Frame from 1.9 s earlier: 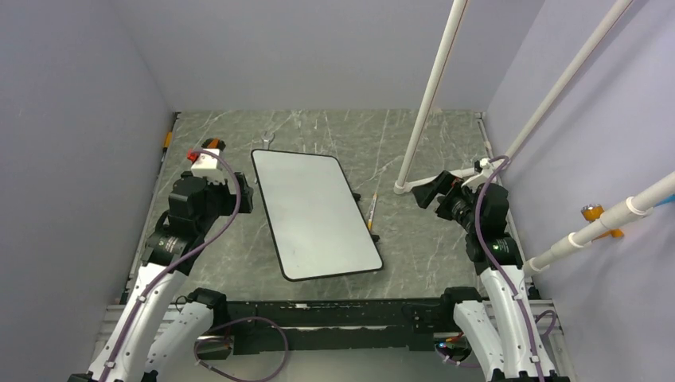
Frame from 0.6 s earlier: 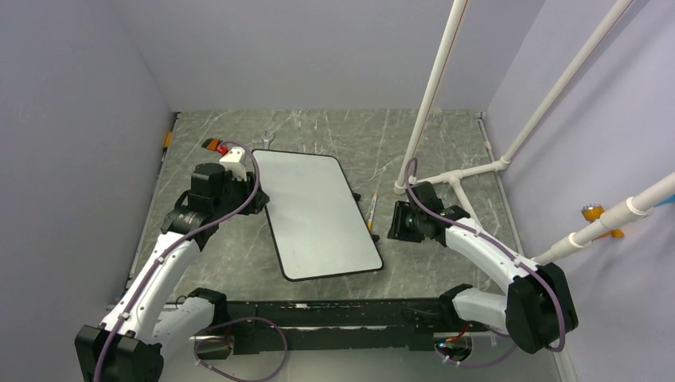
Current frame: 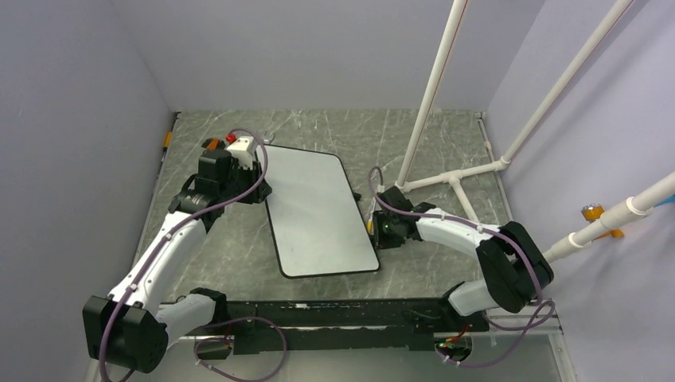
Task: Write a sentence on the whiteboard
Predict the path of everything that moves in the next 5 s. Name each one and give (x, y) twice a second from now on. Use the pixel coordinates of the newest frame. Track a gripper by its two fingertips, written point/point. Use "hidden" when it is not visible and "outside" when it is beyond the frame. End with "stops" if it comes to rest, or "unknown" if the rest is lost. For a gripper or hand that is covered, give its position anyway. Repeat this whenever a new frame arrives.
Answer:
black-framed whiteboard: (314, 212) (302, 202) (294, 197) stops
white marker pen: (372, 210) (372, 210) (372, 211) (372, 212) (372, 212) (372, 212) (372, 212) (373, 212) (377, 216) (375, 197) (361, 165)
orange marker cap: (369, 225) hidden (368, 228) (368, 228) (368, 228) (368, 228) (368, 228) (370, 228) (375, 231) (370, 215) (351, 181)
robot's left gripper: (262, 188)/(271, 189) (263, 165)/(275, 168) (271, 149)/(283, 153) (273, 145)/(286, 149) (272, 146)/(287, 150) (270, 141)/(290, 146) (269, 140)/(289, 145) (263, 141)/(284, 147) (266, 156)/(286, 164) (284, 168)/(301, 175) (302, 167)/(314, 172)
robot's right gripper: (373, 247)/(379, 247) (348, 249)/(353, 248) (332, 248)/(337, 247) (329, 246)/(339, 244) (339, 227)/(358, 222) (371, 213)/(389, 214) (370, 214)/(387, 215) (368, 214)/(380, 214) (374, 215)/(375, 215) (376, 200)/(377, 201) (360, 165)/(361, 167)

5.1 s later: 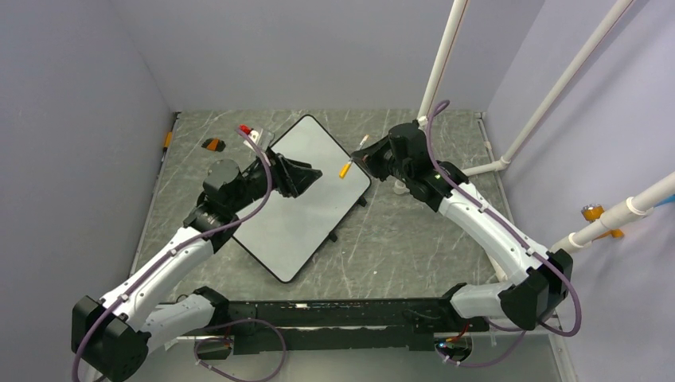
white marker pen: (355, 155) (340, 155) (341, 152) (341, 148) (341, 148) (344, 148) (342, 150) (332, 148) (333, 153) (336, 159) (338, 165)
orange marker cap: (345, 170) (328, 172) (328, 166) (329, 160) (328, 160) (329, 160) (326, 160) (311, 157) (312, 161) (313, 164) (315, 167)
robot's left gripper: (310, 165)/(320, 171) (323, 160)/(332, 165) (326, 159)/(333, 162) (325, 159)/(334, 163) (327, 161)/(334, 163) (329, 161)/(331, 162) (325, 160)/(327, 161) (309, 155)/(311, 156) (309, 166)/(310, 167) stops
robot's right gripper: (354, 155)/(355, 157) (337, 156)/(338, 158) (339, 153)/(340, 154) (339, 147)/(340, 149) (339, 149)/(339, 150) (341, 150)/(342, 152) (338, 139)/(353, 162) (349, 137)/(360, 148) (341, 151)/(342, 151) (341, 156)/(338, 154) (334, 162)/(331, 161)

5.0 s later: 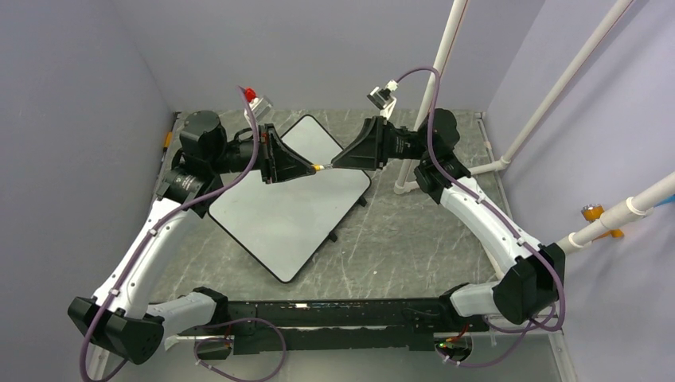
white marker pen: (339, 166) (338, 166) (336, 167) (335, 167) (334, 167) (333, 167) (338, 171) (343, 172) (353, 169) (382, 155) (419, 147)
orange marker cap: (315, 168) (315, 168) (313, 167) (312, 167) (310, 167) (310, 168) (313, 171) (308, 164) (314, 171) (328, 191) hidden
robot's left gripper: (314, 167)/(314, 169) (313, 167)/(314, 169) (312, 168)/(313, 169) (311, 167)/(312, 169) (310, 168)/(311, 169) (309, 168)/(310, 170) (310, 170)/(311, 172) (309, 165)/(310, 166) (312, 166)/(313, 168) (337, 197)/(339, 198) (369, 223)/(370, 225)
robot's right gripper: (333, 163)/(331, 161) (329, 168)/(328, 167) (328, 170)/(326, 169) (326, 170)/(325, 169) (324, 168)/(323, 168) (322, 169)/(322, 169) (326, 171)/(326, 171) (344, 171)/(344, 171) (352, 172)/(353, 172) (384, 153)/(386, 153) (426, 148)/(429, 148)

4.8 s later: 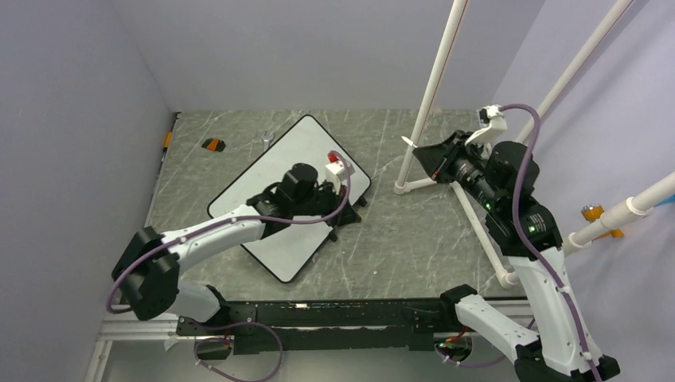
black-framed whiteboard: (290, 198) (290, 198) (290, 198) (290, 198) (290, 198) (290, 198) (290, 198) (290, 198) (291, 197) (293, 193) (298, 184)
white marker pen: (416, 147) (427, 147) (426, 147) (425, 147) (419, 147) (411, 150) (406, 151) (404, 151) (403, 151) (403, 151) (398, 153)
robot's left gripper: (359, 216)/(360, 218) (383, 230)/(385, 232) (382, 230)/(386, 233) (373, 225)/(381, 233) (311, 169)/(332, 186) (249, 165)/(269, 171) (239, 166)/(254, 167) (246, 174)/(255, 173) (254, 177)/(256, 177) (259, 170)/(260, 170) (268, 158)/(268, 158)
robot's right gripper: (417, 149)/(420, 149) (429, 148)/(432, 149) (428, 148)/(431, 149) (428, 148)/(430, 149) (419, 149)/(422, 149) (412, 151)/(415, 151) (408, 152)/(410, 152) (404, 153)/(406, 153) (403, 152)/(406, 152) stops

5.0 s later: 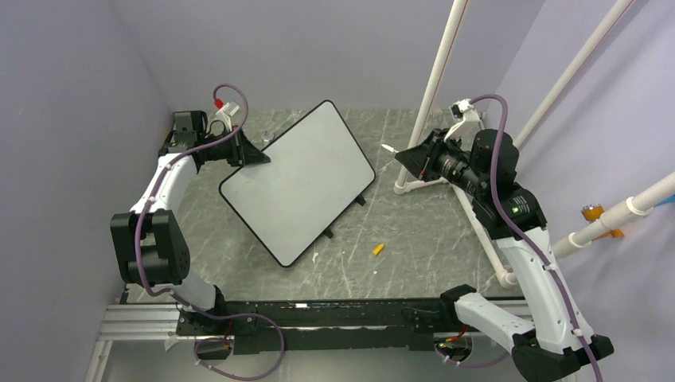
white marker pen: (398, 153) (356, 163) (295, 177) (279, 181) (268, 189) (266, 186) (264, 185) (263, 185) (262, 187) (266, 194) (272, 199)
robot's right gripper: (398, 154)/(401, 154) (350, 172)/(353, 171) (291, 178)/(293, 176) (271, 183)/(274, 181) (262, 192)/(265, 191) (262, 188)/(265, 187) (257, 187)/(260, 185) (256, 186)/(259, 184) (256, 188)/(259, 187) (262, 195)/(264, 194) (269, 203)/(272, 201)

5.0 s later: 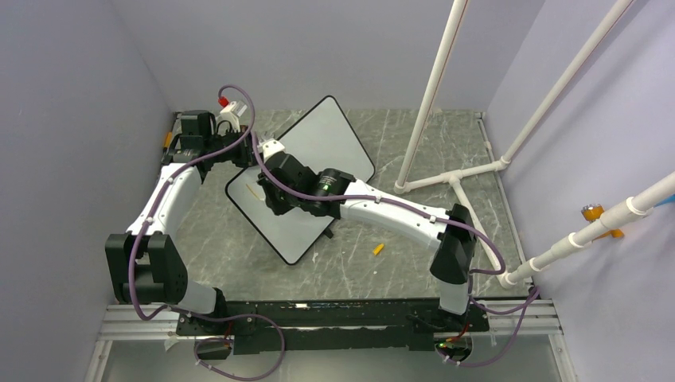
white marker pen: (272, 199) (270, 191) (268, 183) (266, 185) (268, 192) (269, 195) (278, 196) (283, 189) (287, 183) (285, 181) (280, 182)
robot's right gripper: (269, 203)/(272, 201) (267, 198)/(270, 196) (263, 182)/(266, 180) (263, 186)/(266, 185) (265, 197)/(267, 195) (266, 199)/(269, 197) (274, 201)/(277, 199) (281, 195)/(284, 193) (286, 185)/(289, 184) (283, 179)/(285, 177) (275, 187)/(277, 186)

